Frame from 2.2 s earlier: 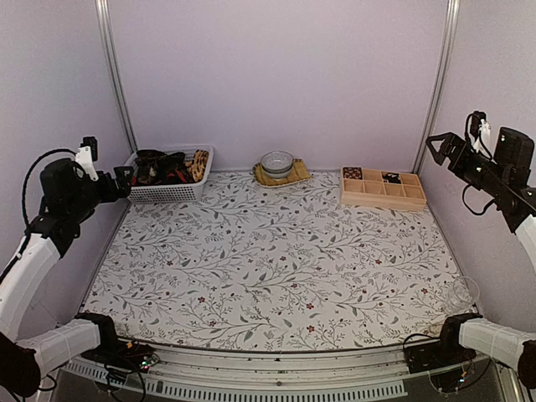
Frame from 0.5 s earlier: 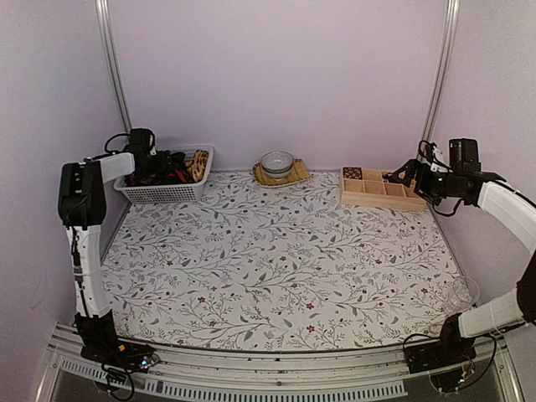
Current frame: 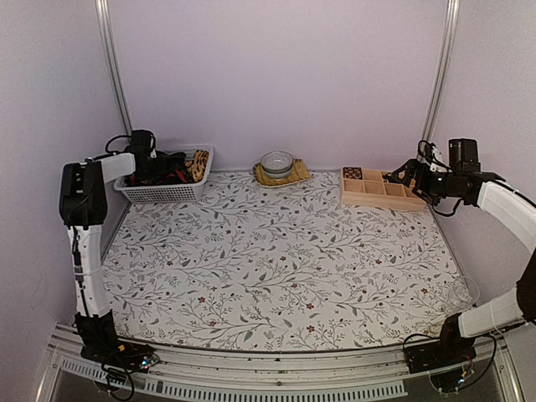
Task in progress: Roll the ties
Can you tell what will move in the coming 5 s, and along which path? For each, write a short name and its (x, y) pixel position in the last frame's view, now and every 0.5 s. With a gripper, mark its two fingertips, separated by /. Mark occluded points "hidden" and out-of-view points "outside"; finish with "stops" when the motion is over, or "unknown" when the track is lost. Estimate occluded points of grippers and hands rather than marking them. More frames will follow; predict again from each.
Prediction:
dark brown and green patterned tie: (168, 163) (192, 134) (220, 172) (243, 206) (238, 220) (234, 233) (232, 240) (232, 240) (232, 239) (238, 239) (280, 240)
left gripper: (173, 161)/(171, 165) (193, 99)/(192, 104) (226, 128)/(226, 134) (250, 156)/(249, 164) (230, 178)/(229, 189) (210, 200)/(208, 214) (194, 199)/(191, 220) (176, 199)/(173, 222) (168, 204)/(167, 228) (167, 206)/(166, 230) (179, 206)/(177, 227)
right gripper: (390, 175)/(409, 188) (385, 175)/(406, 191) (373, 173)/(390, 188) (360, 174)/(373, 188) (345, 189)/(358, 199) (330, 203)/(342, 210) (296, 234)/(311, 240) (269, 253)/(281, 260) (274, 260)/(283, 266) (286, 259)/(293, 266) (337, 258)/(345, 265)

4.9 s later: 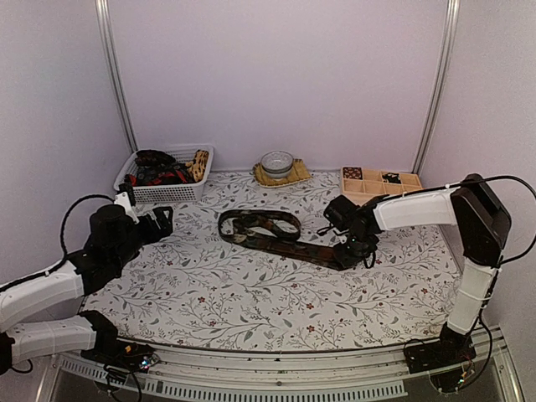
dark brown and green patterned tie: (279, 240) (291, 241) (298, 241) (298, 241) (298, 241) (297, 240) (288, 237) (275, 240) (278, 241) (304, 240) (318, 240)
left gripper: (172, 209)/(171, 230) (231, 188)/(223, 206) (270, 181)/(258, 196) (277, 198)/(266, 206) (283, 212)/(272, 216) (276, 212)/(269, 216) (244, 207)/(238, 210) (196, 214)/(190, 216) (184, 238)/(178, 240) (202, 241)/(190, 247) (218, 246)/(199, 252)
right gripper: (338, 260)/(345, 267) (336, 245)/(347, 252) (335, 239)/(347, 245) (332, 247)/(346, 254) (330, 254)/(345, 260) (330, 254)/(345, 260) (330, 254)/(345, 260) (329, 254)/(344, 260) (342, 252)/(357, 258) (374, 246)/(389, 254) (378, 243)/(392, 251)

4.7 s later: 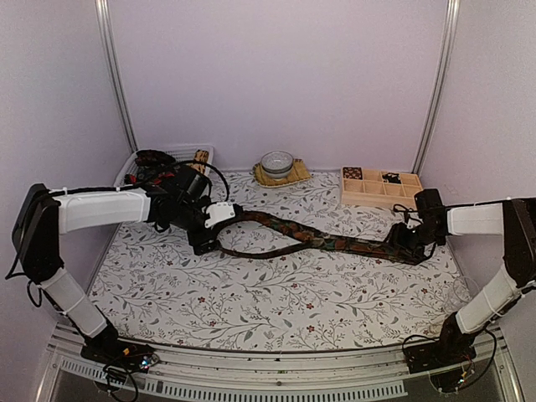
dark brown and green patterned tie: (317, 240) (319, 240) (320, 240) (316, 243) (310, 243) (304, 242) (301, 242) (301, 242) (304, 243) (306, 246) (302, 250)
left gripper: (216, 248)/(198, 255) (220, 244)/(200, 249) (225, 242)/(203, 244) (231, 253)/(209, 257) (226, 241)/(211, 244) (221, 229)/(212, 231) (220, 237)/(205, 240) (223, 245)/(206, 247) (227, 238)/(211, 240) (228, 236)/(211, 238) (224, 245)/(210, 248)
right gripper: (385, 245)/(400, 253) (371, 242)/(385, 249) (356, 239)/(369, 247) (341, 245)/(350, 252) (338, 246)/(348, 252) (335, 247)/(346, 252) (334, 247)/(345, 252) (334, 247)/(345, 252) (338, 247)/(349, 253) (333, 249)/(346, 255) (309, 258)/(328, 262)

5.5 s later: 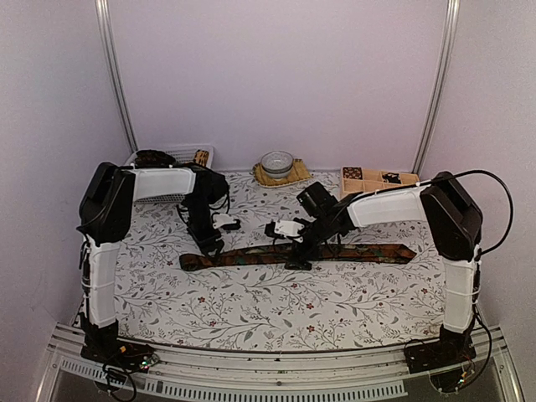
left gripper: (219, 254)/(209, 258) (224, 237)/(207, 239) (228, 248)/(209, 252) (231, 257)/(212, 264) (215, 256)/(202, 267) (199, 253)/(188, 266) (201, 236)/(192, 253) (201, 224)/(191, 242) (200, 226)/(188, 243) (204, 231)/(192, 247) (208, 239)/(201, 255)
right gripper: (286, 266)/(310, 268) (282, 267)/(307, 267) (281, 265)/(304, 265) (287, 258)/(308, 261) (301, 250)/(320, 255) (299, 252)/(318, 257) (267, 246)/(291, 251) (246, 258)/(270, 260) (247, 263)/(269, 265) (253, 261)/(274, 266) (270, 264)/(291, 267)

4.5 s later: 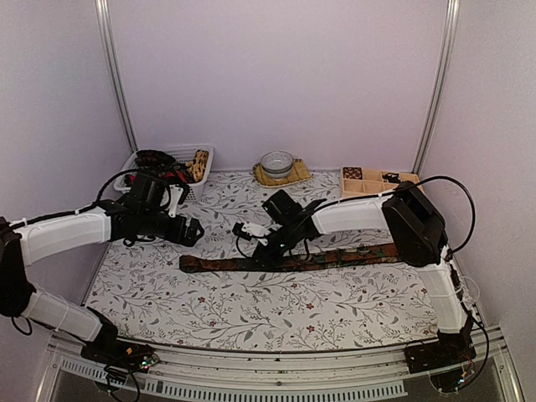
left gripper: (204, 230)/(192, 246) (208, 239)/(201, 255) (206, 250)/(201, 266) (203, 260)/(201, 276) (196, 264)/(194, 276) (190, 267)/(189, 275) (192, 266)/(190, 274) (196, 263)/(194, 272) (186, 262)/(188, 276) stops
right gripper: (252, 261)/(273, 266) (269, 265)/(290, 268) (299, 250)/(320, 256) (325, 241)/(347, 248) (335, 244)/(355, 252) (343, 245)/(361, 253) (347, 246)/(364, 254) (348, 245)/(365, 253) (340, 243)/(358, 249) (333, 238)/(350, 245) (327, 233)/(344, 240)

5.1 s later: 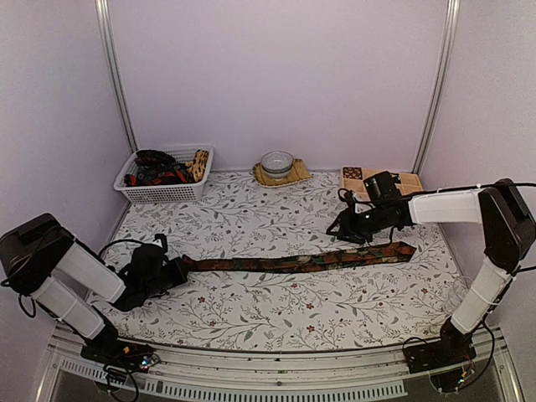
dark brown and green patterned tie: (300, 263) (308, 261) (312, 260) stops
left gripper: (185, 262)/(188, 275) (207, 260)/(206, 272) (226, 259)/(221, 271) (235, 259)/(230, 269) (242, 262)/(237, 270) (208, 263)/(209, 279) (182, 250)/(186, 264) (188, 254)/(190, 262) (199, 251)/(197, 259) (209, 248)/(204, 256) (218, 249)/(212, 258)
right gripper: (327, 232)/(343, 240) (264, 234)/(276, 241) (232, 247)/(241, 253) (236, 254)/(251, 261) (237, 255)/(253, 262) (239, 254)/(254, 260) stops

